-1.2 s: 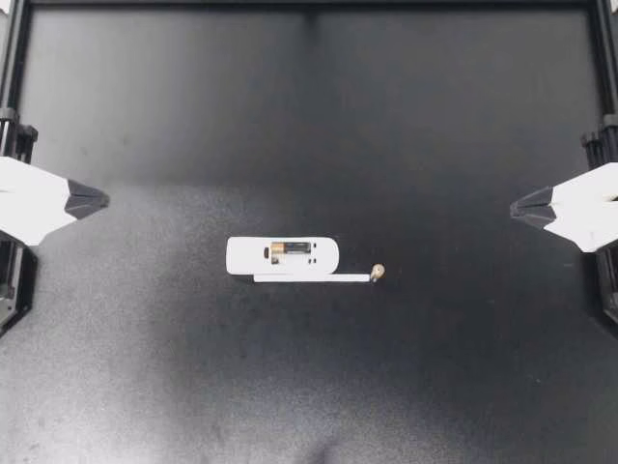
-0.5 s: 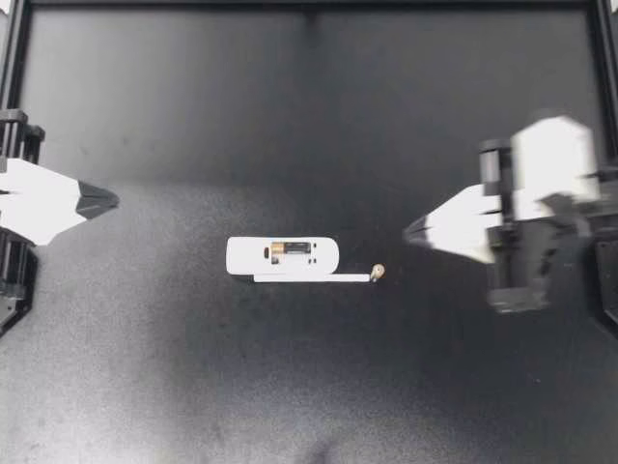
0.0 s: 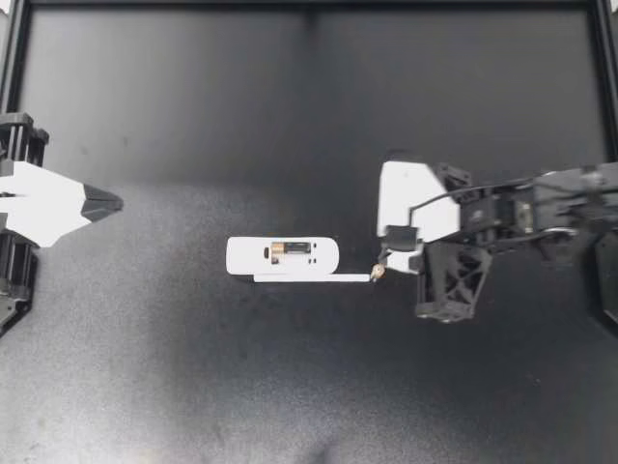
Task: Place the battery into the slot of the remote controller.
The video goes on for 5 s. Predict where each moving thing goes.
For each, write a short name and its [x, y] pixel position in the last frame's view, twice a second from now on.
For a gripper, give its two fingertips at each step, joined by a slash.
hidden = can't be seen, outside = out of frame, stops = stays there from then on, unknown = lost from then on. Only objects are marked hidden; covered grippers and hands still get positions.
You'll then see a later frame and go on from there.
black and copper battery: [377, 274] [377, 274] [377, 274] [377, 274] [357, 270] [329, 258] [308, 248] [302, 252] [296, 256] [291, 258] [291, 259]
left gripper: [123, 202]/[123, 207] [124, 204]/[124, 208] [126, 205]/[126, 210] [127, 206]/[127, 211] [168, 218]/[168, 223] [218, 231]/[218, 236] [250, 241]/[250, 245] [251, 246]/[251, 250] [252, 251]/[252, 254] stops
right gripper: [378, 253]/[380, 267] [373, 259]/[375, 275] [369, 265]/[371, 282] [369, 269]/[371, 280] [349, 268]/[350, 275] [326, 253]/[327, 264] [310, 240]/[311, 253] [305, 244]/[305, 256] [299, 248]/[298, 260] [294, 251]/[293, 262] [291, 250]/[290, 261]

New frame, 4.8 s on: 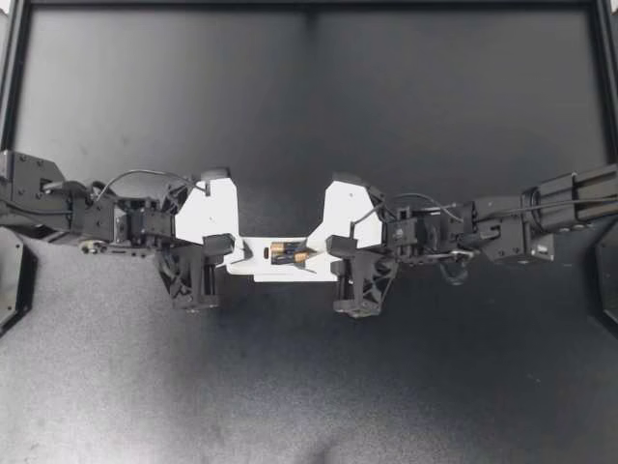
left gripper: [252, 252]/[252, 256] [250, 252]/[250, 256] [249, 252]/[249, 256] [249, 252]/[249, 256] [249, 252]/[249, 256] [249, 252]/[249, 256] [254, 252]/[254, 255] [287, 257]/[287, 261] [305, 258]/[305, 262] [302, 249]/[302, 253] [291, 236]/[291, 241]
right gripper: [294, 251]/[293, 263] [287, 247]/[287, 258] [314, 244]/[314, 247] [318, 251]/[318, 255] [312, 255]/[312, 259] [309, 257]/[309, 260] [323, 251]/[323, 255] [348, 238]/[349, 242] [351, 236]/[352, 240] [344, 237]/[344, 241] [337, 233]/[337, 238]

